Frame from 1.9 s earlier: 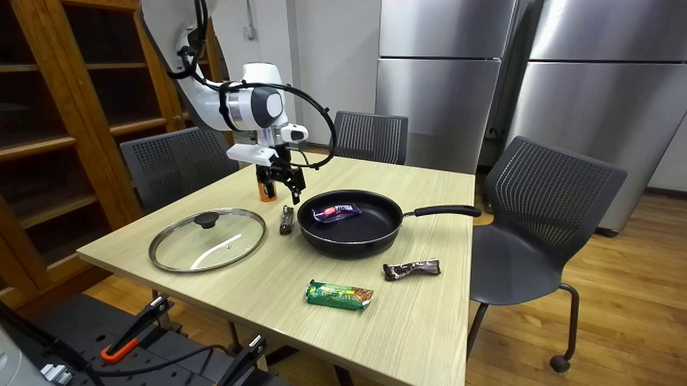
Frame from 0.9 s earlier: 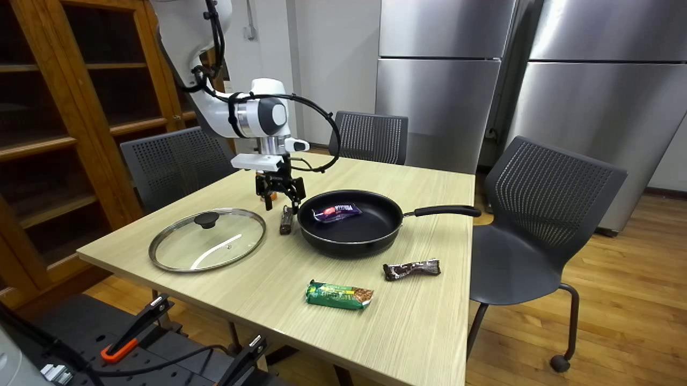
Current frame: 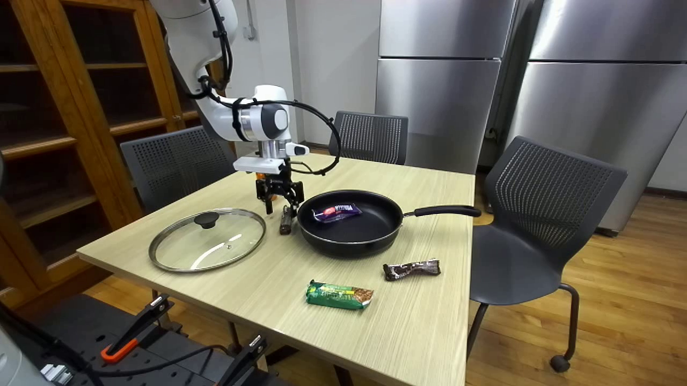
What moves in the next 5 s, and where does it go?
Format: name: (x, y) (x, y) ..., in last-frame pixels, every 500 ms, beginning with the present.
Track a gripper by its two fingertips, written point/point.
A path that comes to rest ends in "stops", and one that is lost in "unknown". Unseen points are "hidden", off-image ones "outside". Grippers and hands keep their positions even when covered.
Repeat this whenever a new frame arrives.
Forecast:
dark brown candy bar: (287, 220) (281, 220) (281, 216) (286, 205) (297, 192) (309, 190) (321, 198) (333, 206) (339, 212) (340, 215) (340, 217)
gripper: (294, 217)/(270, 214) (287, 218)/(279, 217) (286, 217)/(281, 216) (292, 204)/(287, 204) (302, 190)/(297, 190) (317, 185)/(313, 184) (330, 193)/(326, 191) (341, 206)/(337, 204) (347, 216)/(343, 213) stops

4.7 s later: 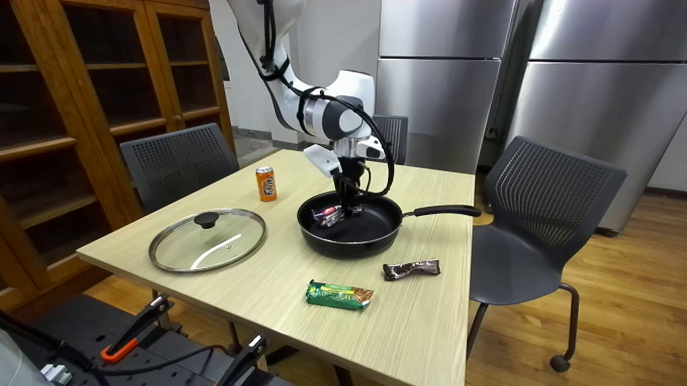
gripper: (348, 217)/(345, 214) (347, 218)/(345, 215) (350, 220)/(340, 211) (355, 216)/(340, 202) (356, 211)/(340, 197) (353, 214)/(337, 198) (357, 231)/(342, 212) (372, 250)/(358, 228) (391, 259)/(379, 234) (403, 263)/(394, 238) (415, 272)/(408, 248)

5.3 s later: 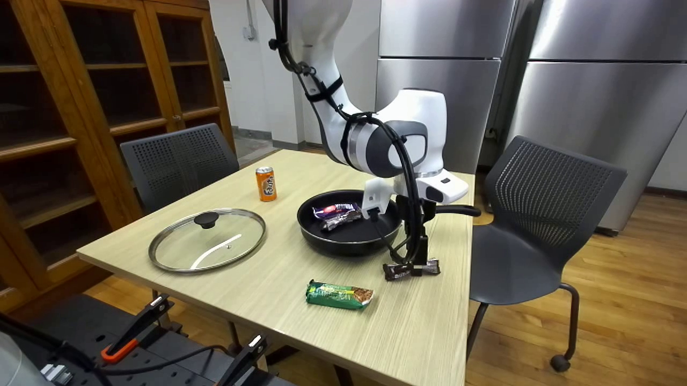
dark brown candy bar: (411, 269) (411, 269) (410, 267) (412, 264) (418, 255) (420, 236) (405, 209) (376, 195) (350, 199) (346, 212) (348, 218)
gripper: (417, 276)/(410, 252) (420, 280)/(412, 256) (420, 280)/(415, 262) (420, 272)/(419, 269) (426, 263)/(425, 260) (430, 245)/(429, 242) (413, 215)/(411, 212) (382, 200)/(381, 198) (358, 205)/(356, 203) (355, 217)/(354, 215) (357, 220)/(356, 219)

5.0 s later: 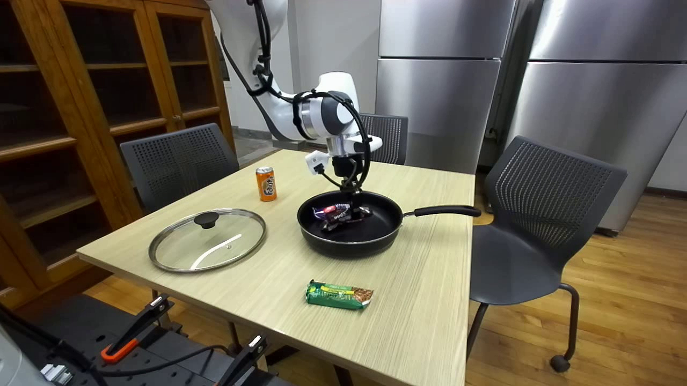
gripper: (357, 220)/(356, 219) (358, 222)/(356, 220) (361, 222)/(354, 214) (365, 211)/(355, 200) (359, 212)/(350, 199) (348, 223)/(341, 206) (337, 234)/(335, 215) (332, 238)/(330, 219) (330, 241)/(327, 221) (329, 252)/(328, 231) (330, 272)/(331, 248)

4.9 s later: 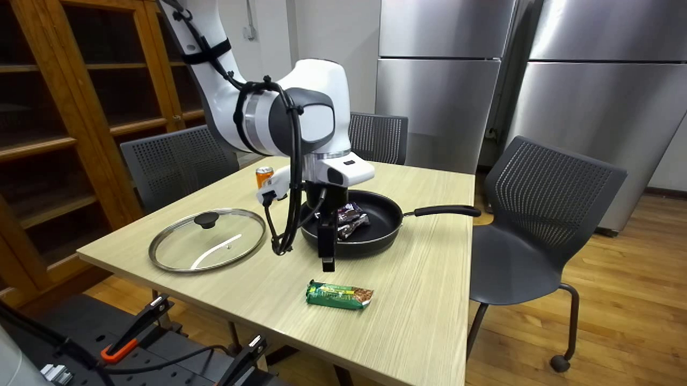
green granola bar: (339, 295) (339, 295) (339, 295) (339, 295) (339, 295) (338, 292) (339, 289) (343, 288) (349, 270) (352, 242) (354, 213)
gripper: (330, 270)/(330, 246) (330, 282)/(331, 256) (331, 294)/(332, 268) (335, 304)/(336, 278) (337, 307)/(337, 280) (339, 304)/(339, 284) (341, 297)/(341, 287) (345, 299)/(345, 288) (352, 281)/(352, 270) (359, 253)/(357, 243) (359, 219)/(357, 210)

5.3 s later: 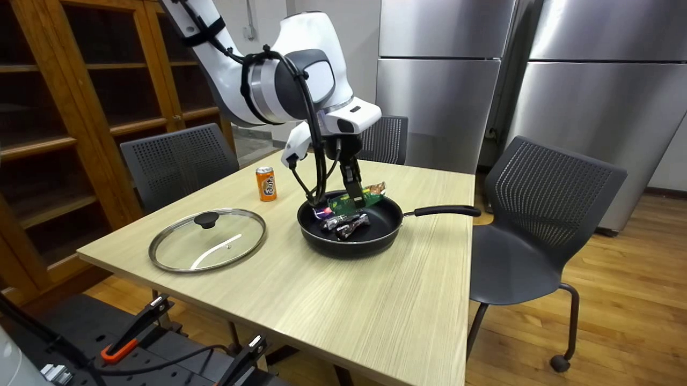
green granola bar: (357, 199) (359, 204) (365, 220) (367, 227) (365, 233) stops
gripper: (362, 207)/(359, 198) (363, 211)/(361, 203) (370, 226)/(368, 219) (371, 235)/(369, 228) (369, 240)/(367, 233) (370, 240)/(366, 225) (366, 232)/(363, 216) (347, 220)/(343, 204) (321, 211)/(317, 195) (293, 214)/(286, 199) (263, 218)/(255, 205)

